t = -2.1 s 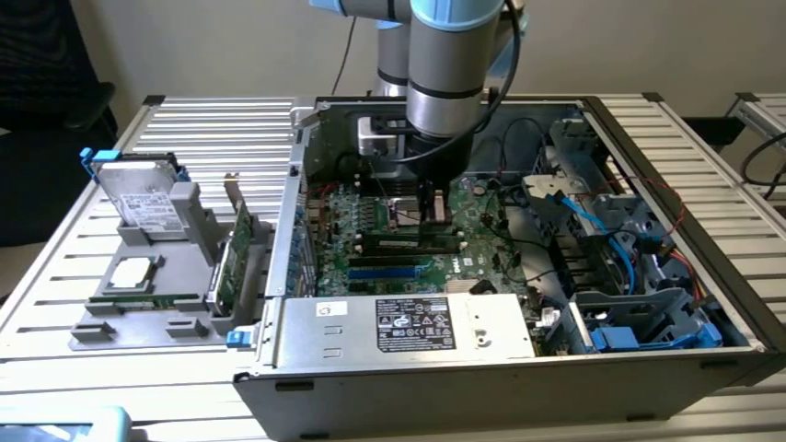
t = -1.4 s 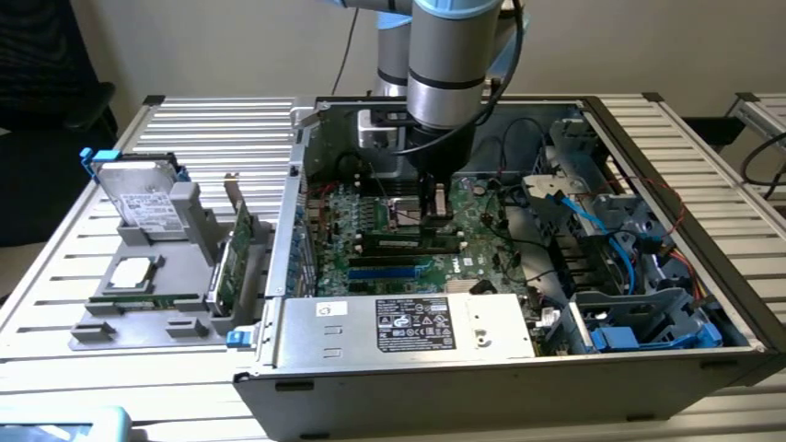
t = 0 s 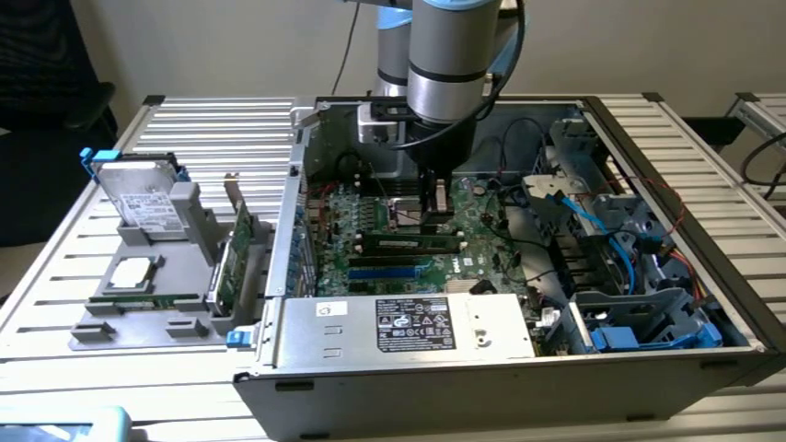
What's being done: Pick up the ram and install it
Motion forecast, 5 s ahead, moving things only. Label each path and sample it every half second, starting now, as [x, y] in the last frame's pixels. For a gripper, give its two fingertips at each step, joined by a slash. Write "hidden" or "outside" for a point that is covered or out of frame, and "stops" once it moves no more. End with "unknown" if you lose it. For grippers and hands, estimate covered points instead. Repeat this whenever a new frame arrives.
gripper: [427, 228]/[428, 233] [427, 228]/[428, 233] [422, 228]/[423, 234] [415, 229]/[416, 235] [414, 231]/[414, 237] stops

